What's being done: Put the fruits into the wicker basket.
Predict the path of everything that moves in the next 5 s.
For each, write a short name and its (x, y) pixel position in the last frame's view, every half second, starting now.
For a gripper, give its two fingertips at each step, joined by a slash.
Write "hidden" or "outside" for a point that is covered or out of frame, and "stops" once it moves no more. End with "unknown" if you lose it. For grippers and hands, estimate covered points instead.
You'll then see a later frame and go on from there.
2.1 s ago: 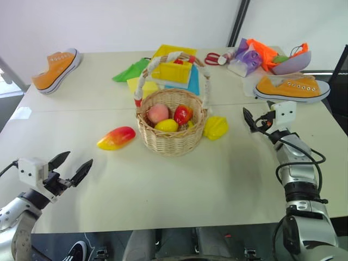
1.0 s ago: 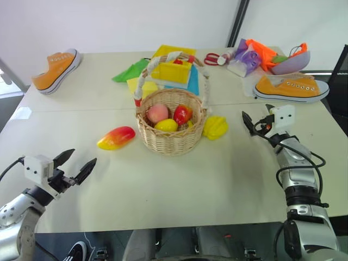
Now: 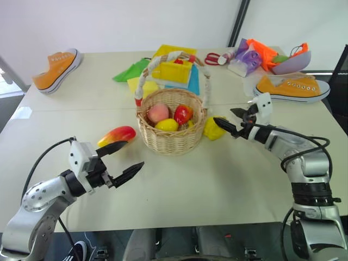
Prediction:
yellow star fruit: (216, 128) (216, 128) (216, 129) (217, 129) (225, 127) (231, 128) (232, 127) (233, 126) (233, 126) (235, 123) (230, 113)
left gripper: (128, 141)/(145, 162) (128, 138)/(145, 158) (130, 132)/(149, 151) (132, 133)/(151, 152) (131, 133)/(150, 152) (133, 137)/(150, 158) (136, 145)/(150, 167) (138, 152)/(151, 177) (137, 151)/(150, 176) (134, 150)/(148, 173) (124, 143)/(139, 164)
right gripper: (213, 117)/(230, 109) (212, 119)/(229, 115) (212, 121)/(228, 121) (215, 120)/(227, 121) (227, 115)/(236, 116) (229, 121)/(240, 118) (226, 127)/(240, 119) (222, 133)/(241, 121) (225, 128)/(242, 117) (228, 124)/(244, 114) (223, 116)/(239, 101)

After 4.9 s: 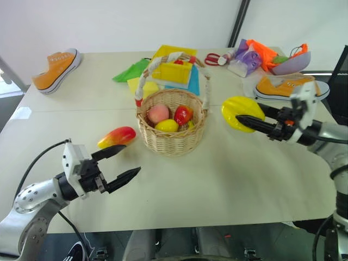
yellow star fruit: (243, 114) (177, 110) (167, 117) (159, 125) (159, 125) (159, 125) (159, 125) (159, 125) (157, 126) (179, 122) (218, 115)
red and yellow mango: (116, 138) (116, 138) (116, 138) (116, 138) (116, 138) (120, 139) (115, 134) (169, 101) (174, 106) (197, 105) (239, 102)
wicker basket: (172, 111) (172, 111) (172, 111) (172, 111) (172, 111) (172, 111) (172, 111) (172, 111) (172, 111) (197, 109) (238, 105)
pink peach: (158, 114) (158, 114) (158, 114) (158, 114) (158, 114) (158, 114) (158, 114) hidden (158, 114) (179, 111) (219, 106)
red apple: (183, 114) hidden hidden (184, 114) (184, 114) (184, 114) (184, 114) (184, 114) (183, 113) (205, 112) (247, 111)
yellow lemon: (166, 126) (166, 126) (171, 126) (177, 126) (177, 126) (177, 126) (177, 126) (177, 126) (177, 126) (198, 123) (237, 120)
left gripper: (127, 146)/(141, 167) (113, 133)/(131, 152) (106, 129)/(127, 145) (97, 122)/(120, 135) (108, 128)/(124, 142) (114, 132)/(126, 142) (107, 126)/(119, 139) (159, 94)/(175, 103) (148, 101)/(167, 120) (131, 117)/(148, 138) (133, 116)/(148, 136)
right gripper: (235, 116)/(252, 102) (171, 114)/(186, 96) (177, 134)/(187, 108) (191, 157)/(195, 122) (190, 161)/(194, 126) (190, 162)/(194, 127) (197, 149)/(203, 116) (203, 125)/(216, 98) (205, 108)/(223, 88) (227, 100)/(245, 88) (273, 97)/(287, 90)

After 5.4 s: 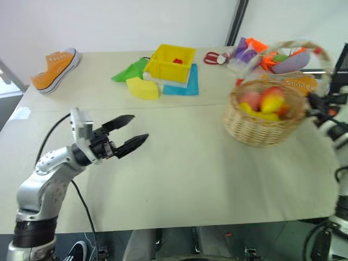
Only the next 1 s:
yellow star fruit: (250, 110) (264, 112) (264, 116)
red and yellow mango: (272, 100) (291, 106) (290, 114)
wicker basket: (271, 102) (288, 107) (286, 114)
pink peach: (251, 102) (269, 105) (269, 110)
red apple: (280, 110) (299, 118) (297, 126)
yellow lemon: (268, 117) (283, 123) (281, 130)
left gripper: (135, 116)/(149, 134) (146, 120)/(157, 139) (150, 122)/(160, 141)
right gripper: (309, 94)/(321, 92) (331, 97)/(344, 100) (333, 98)/(347, 106)

